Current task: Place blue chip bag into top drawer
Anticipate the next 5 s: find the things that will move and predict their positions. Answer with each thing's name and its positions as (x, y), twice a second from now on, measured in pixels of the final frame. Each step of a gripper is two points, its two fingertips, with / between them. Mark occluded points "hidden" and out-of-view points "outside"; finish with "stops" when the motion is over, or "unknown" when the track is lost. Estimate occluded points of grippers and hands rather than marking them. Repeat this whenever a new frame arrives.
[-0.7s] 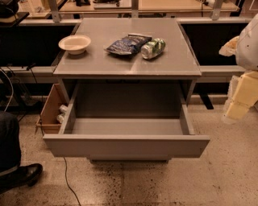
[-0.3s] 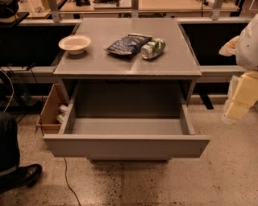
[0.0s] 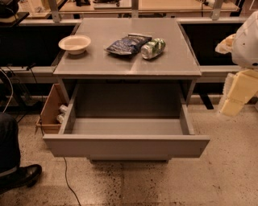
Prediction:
blue chip bag: (128, 45) (128, 45) (128, 45) (128, 45) (128, 45) (128, 45) (128, 45) (128, 45) (128, 45) (127, 44) (120, 44)
robot gripper: (221, 117)/(216, 49) (181, 87)/(183, 30) (156, 73)/(161, 24) (139, 67)/(145, 25) (129, 63)/(137, 27) (122, 60)/(133, 28) (118, 58)/(130, 30) (116, 56)/(128, 33) (118, 52)/(125, 39) (121, 45)/(122, 41) (115, 39)/(116, 35)

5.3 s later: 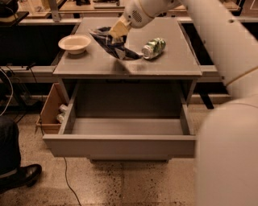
blue chip bag: (114, 45) (115, 55) (115, 60) (115, 74) (119, 91) (121, 102) (122, 105) (120, 107) (118, 108) (114, 110) (110, 115)
robot gripper: (111, 35)/(112, 31) (114, 46)/(114, 42) (114, 51)/(114, 47) (114, 65)/(115, 61) (119, 82)/(119, 77) (121, 94)/(122, 90) (120, 99)/(120, 95) (117, 101)/(117, 98) (114, 104)/(114, 101) (112, 106)/(114, 99) (110, 110)/(119, 90)

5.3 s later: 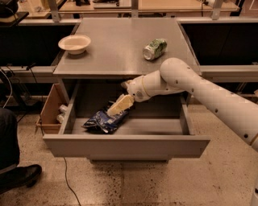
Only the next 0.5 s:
robot gripper: (109, 113)/(122, 84) (125, 118)/(139, 89)

